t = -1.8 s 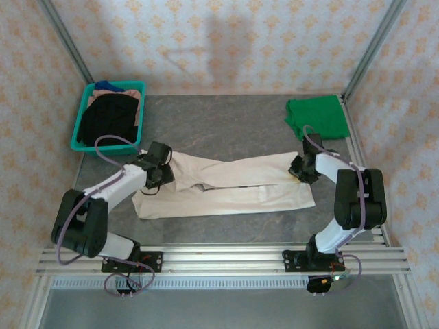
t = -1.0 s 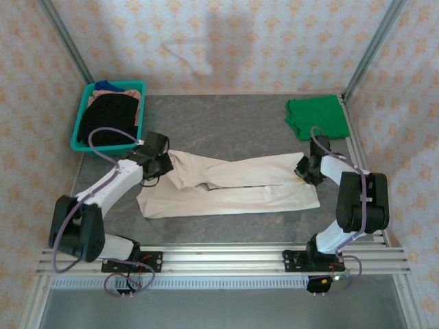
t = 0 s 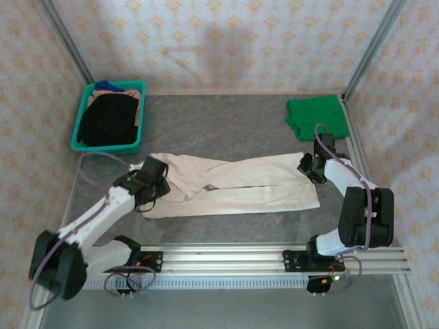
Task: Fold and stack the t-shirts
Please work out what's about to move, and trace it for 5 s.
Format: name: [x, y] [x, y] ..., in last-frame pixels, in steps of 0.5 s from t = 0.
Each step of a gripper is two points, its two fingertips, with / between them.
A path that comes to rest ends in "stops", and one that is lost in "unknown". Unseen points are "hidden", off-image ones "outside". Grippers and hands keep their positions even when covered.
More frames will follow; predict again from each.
cream t-shirt: [224, 186] [224, 186] [224, 186] [223, 188] [223, 188] [223, 189] [225, 186] [233, 173] [235, 167] [236, 167] [230, 170]
robot's left gripper: [150, 193]/[162, 186] [157, 176]/[166, 172] [157, 173]/[157, 173] [142, 199]/[150, 194] [160, 180]/[167, 176] [164, 208]/[164, 208] [163, 187]/[171, 184] [184, 147]/[192, 144] [194, 124]/[214, 117] [197, 132]/[214, 126] [221, 121]/[236, 114]
robot's right gripper: [303, 170]/[306, 172] [303, 175]/[306, 177] [303, 175]/[306, 177] [305, 174]/[307, 176] [282, 161]/[285, 163] [292, 171]/[295, 173] [288, 168]/[290, 169] [288, 180]/[292, 182] [281, 187]/[287, 189] [259, 191]/[265, 192] [227, 201]/[232, 201]

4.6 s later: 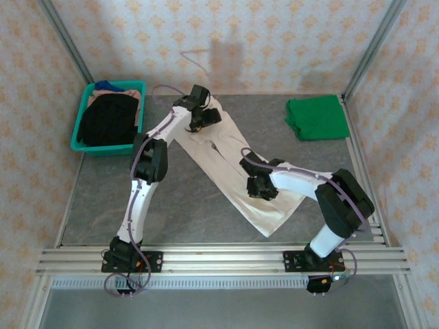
cream t-shirt: [236, 167] [229, 171] [223, 171] [222, 171] [221, 171] [220, 168] [219, 157] [219, 147] [219, 141] stops
robot's left gripper: [200, 128]/[216, 121] [223, 121]/[238, 114] [198, 113]/[218, 105] [178, 212]/[199, 209] [195, 233]/[211, 232] [201, 233]/[202, 233] [196, 213]/[196, 213] [188, 167]/[188, 167] [195, 148]/[195, 148] [181, 149]/[194, 143] [167, 153]/[185, 146]
robot's right gripper: [256, 193]/[261, 194] [219, 202]/[225, 202] [231, 194]/[245, 195] [255, 222]/[269, 223] [258, 226]/[268, 227] [252, 221]/[255, 222] [245, 206]/[246, 206] [248, 158]/[248, 158] [244, 145]/[244, 145] [244, 138]/[253, 140] [227, 157]/[232, 157]

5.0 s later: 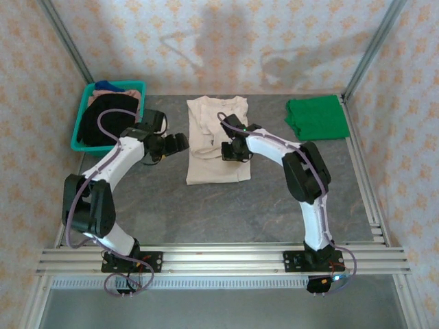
cream t-shirt: [218, 141] [217, 139] [217, 139] [218, 139] [218, 140] [216, 146] [217, 147] [216, 149] [216, 150] [215, 150] [211, 151]
robot's left gripper: [167, 153]/[185, 146] [159, 165]/[179, 160] [177, 173]/[195, 170] [189, 178]/[198, 175] [192, 177]/[192, 177] [186, 186]/[186, 186] [184, 185]/[184, 184] [173, 192]/[188, 188] [178, 191]/[184, 189] [182, 182]/[182, 182] [172, 168]/[172, 168]
robot's right gripper: [227, 157]/[232, 157] [221, 142]/[226, 142] [232, 145]/[241, 146] [242, 171]/[250, 173] [250, 171]/[250, 171] [252, 177]/[252, 177] [254, 181]/[254, 181] [249, 185]/[259, 187] [241, 189]/[249, 191] [246, 185]/[246, 185] [247, 161]/[247, 161]

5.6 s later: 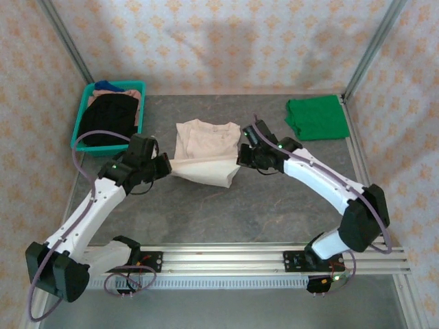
cream t-shirt: [206, 151] [206, 147] [207, 140] [208, 138] stops
robot's left gripper: [167, 166]/[167, 166] [172, 133]/[172, 133] [176, 117]/[182, 115] [168, 127]/[184, 121] [176, 141]/[189, 138] [179, 142]/[184, 141] [179, 142]/[184, 142] [178, 135]/[190, 134] [186, 127]/[197, 125] [183, 126]/[198, 122] [175, 130]/[191, 127]
robot's right gripper: [244, 158]/[244, 158] [243, 134]/[243, 134] [241, 121]/[242, 121] [240, 133]/[245, 134] [230, 138]/[234, 140] [236, 139]/[236, 139] [243, 137]/[243, 137] [235, 134]/[241, 135] [230, 151]/[236, 152] [237, 140]/[240, 141] [231, 123]/[236, 124]

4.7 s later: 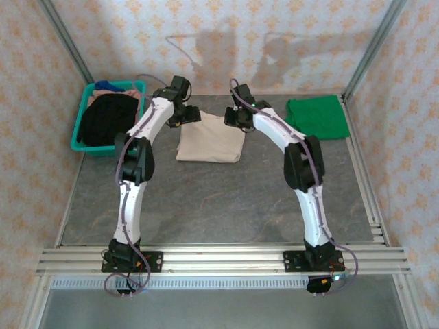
cream t-shirt: [211, 138] [211, 141] [212, 150] [213, 155] [215, 156] [218, 156] [225, 157] [261, 137] [297, 118] [310, 117] [313, 118]
robot's left gripper: [180, 124]/[195, 120] [179, 126]/[194, 123] [193, 124]/[203, 122] [221, 126]/[234, 124] [179, 120]/[195, 115] [173, 145]/[189, 141] [159, 137]/[174, 132] [152, 142]/[167, 136] [150, 144]/[166, 139] stops
robot's right gripper: [228, 121]/[232, 122] [235, 120]/[239, 121] [240, 149]/[244, 150] [239, 147]/[252, 149] [230, 147]/[245, 149] [239, 150]/[243, 150] [249, 146]/[249, 146] [283, 91]/[283, 91] [314, 84]/[314, 84] [328, 98]/[328, 98] [331, 109]/[339, 111]

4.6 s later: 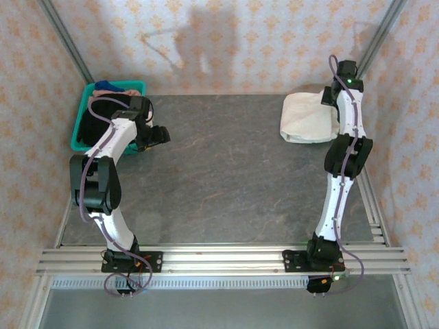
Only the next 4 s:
robot's left gripper: [150, 146]/[166, 141] [150, 146]/[165, 141] [149, 146]/[167, 139] [148, 148]/[166, 140] [148, 151]/[166, 144] [141, 149]/[163, 140] [115, 167]/[140, 160] [129, 159]/[153, 155] [131, 155]/[155, 152]
robot's right gripper: [332, 101]/[332, 101] [330, 109]/[341, 111] [322, 110]/[332, 114] [322, 122]/[333, 127] [322, 126]/[334, 132] [328, 121]/[345, 131] [304, 149]/[327, 158] [300, 155]/[322, 162] [299, 152]/[322, 159]

